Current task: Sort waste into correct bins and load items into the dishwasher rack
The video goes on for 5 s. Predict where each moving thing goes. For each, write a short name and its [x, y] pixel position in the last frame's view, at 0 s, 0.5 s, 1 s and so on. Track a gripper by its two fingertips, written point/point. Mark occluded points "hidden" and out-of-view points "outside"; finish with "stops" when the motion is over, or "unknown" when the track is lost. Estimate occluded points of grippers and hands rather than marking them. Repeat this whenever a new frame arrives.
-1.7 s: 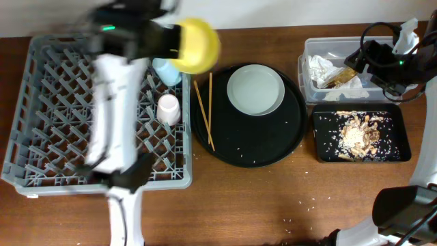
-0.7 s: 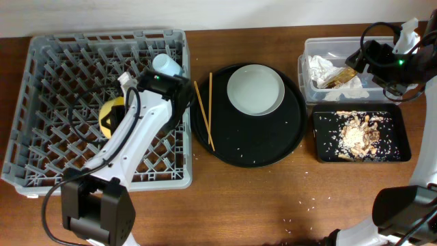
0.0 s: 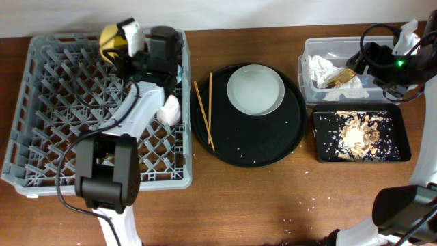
yellow bowl: [113, 43] [111, 49] [109, 53] [123, 55] [128, 64] stops
pale grey plate: [255, 90] [255, 90] [255, 90] [255, 90] [255, 90] [255, 90] [255, 90] [255, 90] [256, 93] [258, 98] [241, 91]
robot's left gripper: [104, 53]/[104, 53] [108, 52]/[108, 52] [97, 58]/[97, 58] [108, 56]/[112, 56] [125, 55]/[143, 60] [169, 59]/[192, 65] [222, 93]/[240, 99] [223, 91]/[231, 92] [222, 94]/[229, 95] [232, 97]/[233, 97] [226, 83]/[226, 83]
robot's right gripper: [347, 63]/[373, 80] [347, 63]/[373, 80] [347, 68]/[374, 84] [346, 71]/[372, 87] [346, 70]/[373, 86] [345, 70]/[372, 87] [330, 69]/[358, 83] stops

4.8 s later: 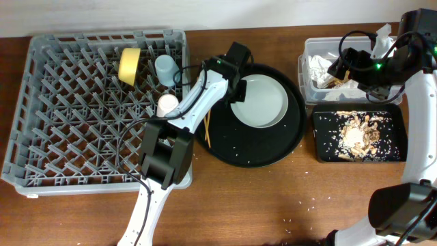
pale grey plate: [259, 101] [213, 75] [168, 50] [123, 24] [108, 60] [105, 81] [113, 84] [109, 93] [110, 97] [110, 106] [110, 118]
robot's left gripper: [232, 96]/[232, 96] [181, 51]/[181, 51] [72, 40]/[72, 40] [90, 51]/[90, 51] [83, 53]/[83, 53] [93, 73]/[93, 73] [96, 80]/[96, 80] [97, 92]/[97, 92] [90, 91]/[90, 91] [104, 99]/[104, 99] [97, 89]/[118, 92]

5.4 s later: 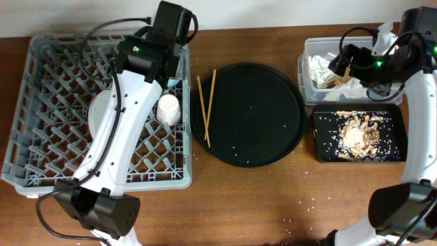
wooden chopstick: [210, 105] [210, 105] [210, 105] [210, 105] [215, 104] [229, 95] [194, 68] [136, 65] [144, 95] hidden [149, 116]
robot's left gripper: [143, 60]/[172, 64] [196, 80]/[215, 85] [210, 88]/[220, 91] [210, 87]/[218, 88] [214, 92]/[215, 92] [244, 81]/[244, 82] [180, 42]/[181, 42] [137, 54]/[137, 54] [129, 68]/[135, 68] [144, 63]/[155, 63] [204, 92]/[211, 92]

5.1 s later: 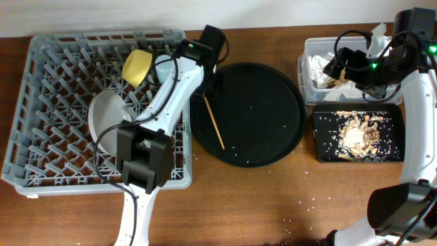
wooden chopstick: [211, 115] [211, 115] [210, 115] [194, 106] [152, 80] [135, 101] [138, 126] stops
robot's left gripper: [206, 93]/[212, 93] [203, 100]/[212, 100] [205, 104]/[210, 104] [208, 105]/[209, 105] [160, 58]/[160, 58] [133, 89]/[133, 89] [131, 96]/[145, 94] [157, 63]/[183, 63] [163, 61]/[197, 62] stops
robot's right gripper: [324, 70]/[354, 84] [324, 71]/[354, 85] [324, 71]/[354, 85] [324, 71]/[354, 85] [324, 72]/[354, 86] [324, 71]/[354, 85] [324, 71]/[354, 85] [324, 71]/[354, 85] [341, 64]/[377, 75] [354, 112]/[401, 118] [358, 85]/[409, 82]

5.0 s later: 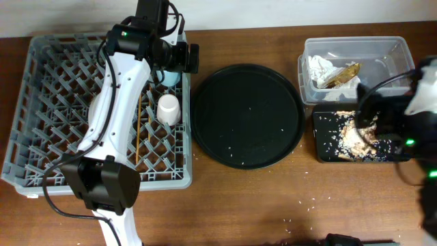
robot's left gripper: [163, 61]/[197, 62] [163, 61]/[197, 62] [163, 61]/[197, 62] [163, 61]/[197, 62] [153, 65]/[188, 67] [76, 62]/[120, 58] [88, 137]/[130, 133] [102, 157]/[141, 156] [106, 156]/[145, 158] stops
robot's right gripper: [354, 86]/[404, 82] [311, 140]/[350, 131] [308, 150]/[345, 145] [311, 149]/[348, 145] stops

